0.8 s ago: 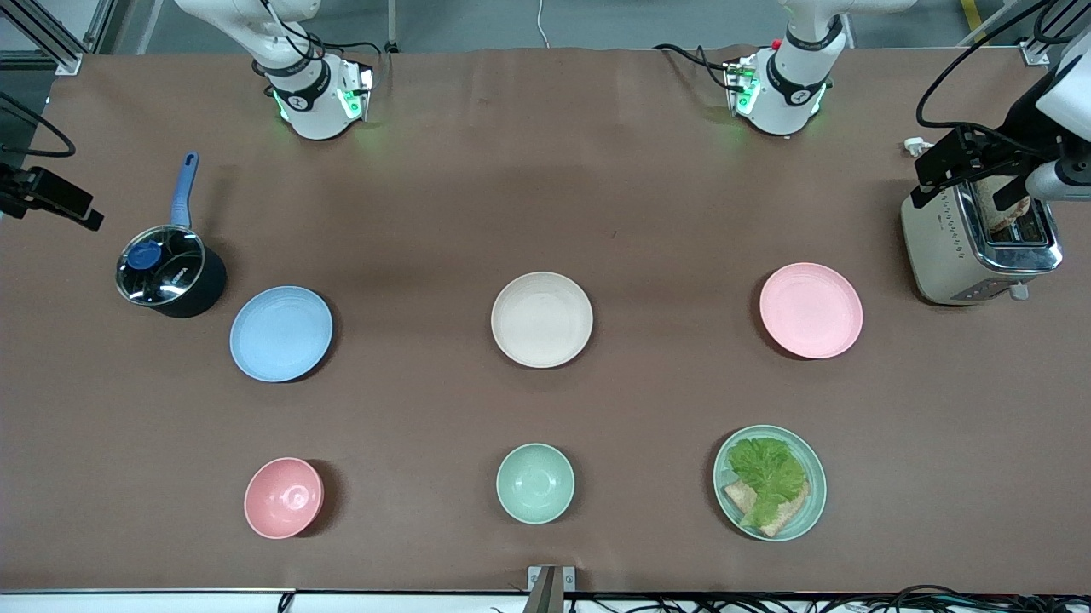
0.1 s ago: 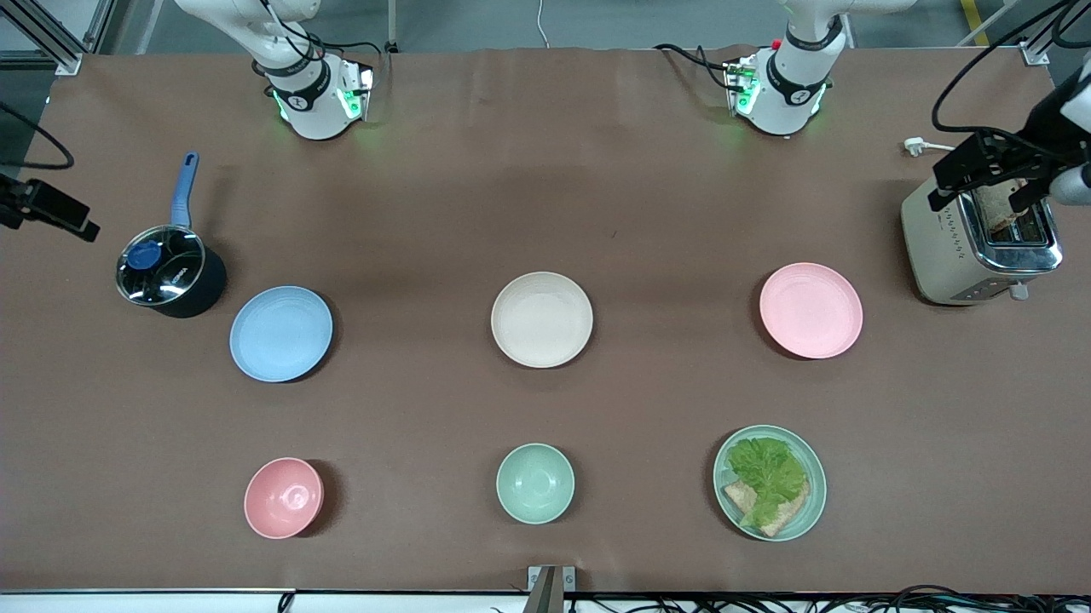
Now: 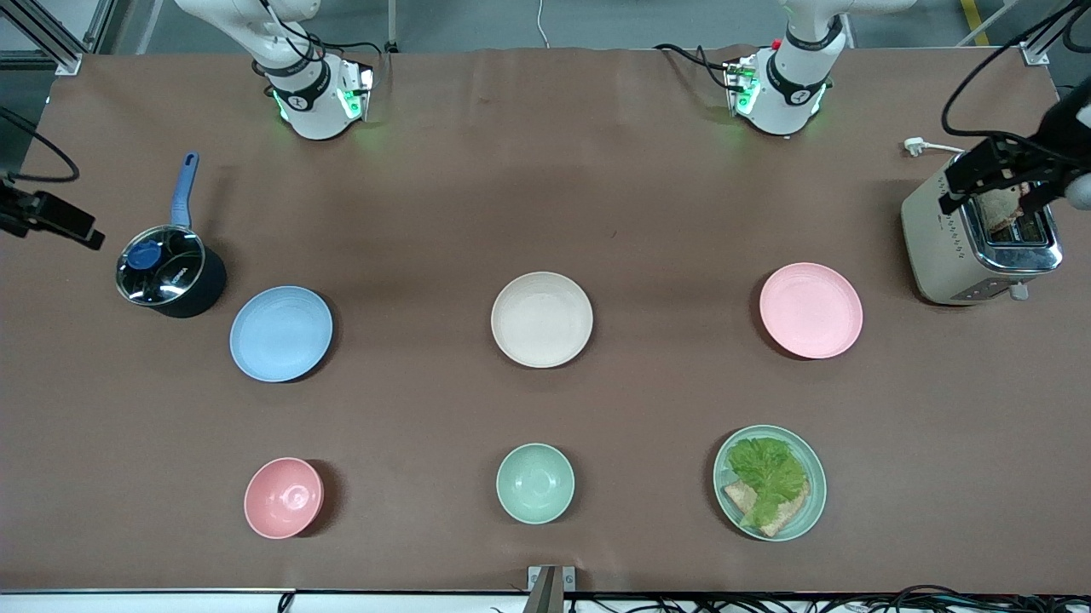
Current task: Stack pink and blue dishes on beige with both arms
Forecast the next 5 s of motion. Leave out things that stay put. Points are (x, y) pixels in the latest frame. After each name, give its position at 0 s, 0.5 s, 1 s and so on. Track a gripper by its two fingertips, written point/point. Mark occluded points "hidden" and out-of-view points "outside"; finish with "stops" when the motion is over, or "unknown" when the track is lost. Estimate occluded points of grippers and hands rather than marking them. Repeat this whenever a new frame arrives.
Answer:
blue plate: (281, 334) (281, 334) (281, 334) (281, 334) (282, 333) (289, 329) (303, 327) (317, 326) (331, 325) (397, 321) (462, 318)
pink plate: (811, 310) (811, 310) (811, 310) (811, 310) (811, 310) (800, 315) (714, 315) (628, 315) (542, 315) stops
robot's left gripper: (945, 208)/(1019, 208) (942, 265)/(999, 267) (879, 319)/(927, 321) (854, 319)/(893, 323) (835, 316)/(856, 320) (850, 320)/(853, 321) (789, 314)/(792, 314) (632, 292)/(635, 293) (587, 314)/(590, 315) (569, 317)/(589, 320) (600, 298)/(650, 302)
robot's right gripper: (30, 231)/(98, 242) (104, 304)/(152, 305) (177, 333)/(215, 328) (220, 331)/(244, 327) (238, 324)/(253, 322) (246, 325)/(248, 324) (198, 320)/(200, 319) (218, 315)/(220, 316) (276, 312)/(278, 312) (342, 311)/(344, 311) (420, 299)/(422, 299)

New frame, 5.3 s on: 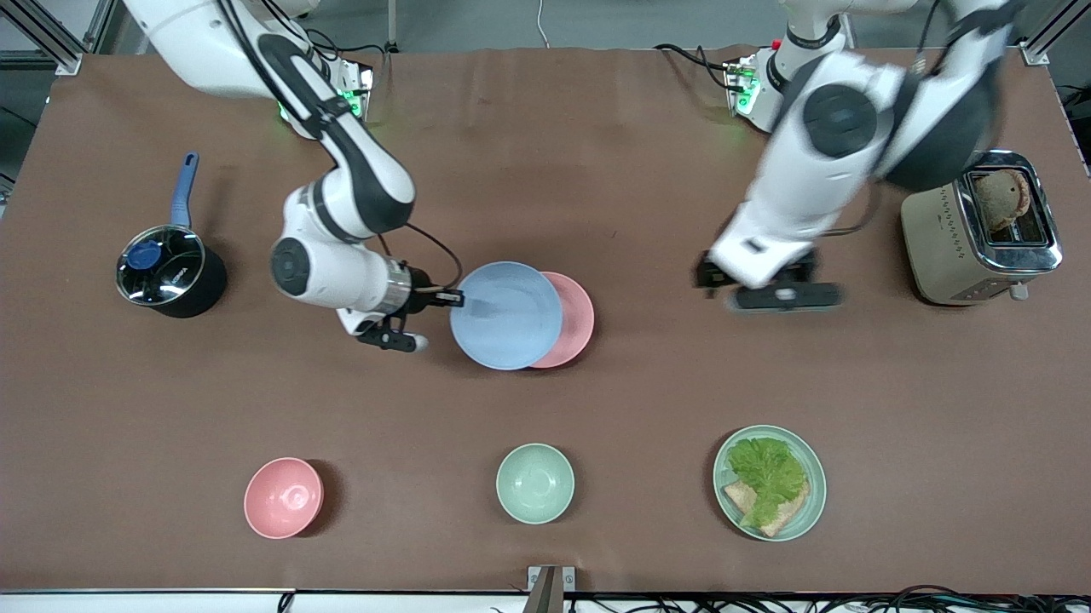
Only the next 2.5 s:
blue plate: (506, 315) (520, 316) (534, 316) stops
robot's left gripper: (711, 292)/(771, 289) (864, 245)/(933, 243) (953, 204)/(1029, 201) (960, 184)/(1038, 180) (971, 186)/(1048, 182) (969, 184)/(1049, 184)
robot's right gripper: (460, 300)/(462, 301) (492, 303)/(494, 303) (488, 301)/(504, 303) (385, 304)/(431, 306) (152, 273)/(210, 288) (34, 213)/(100, 227)

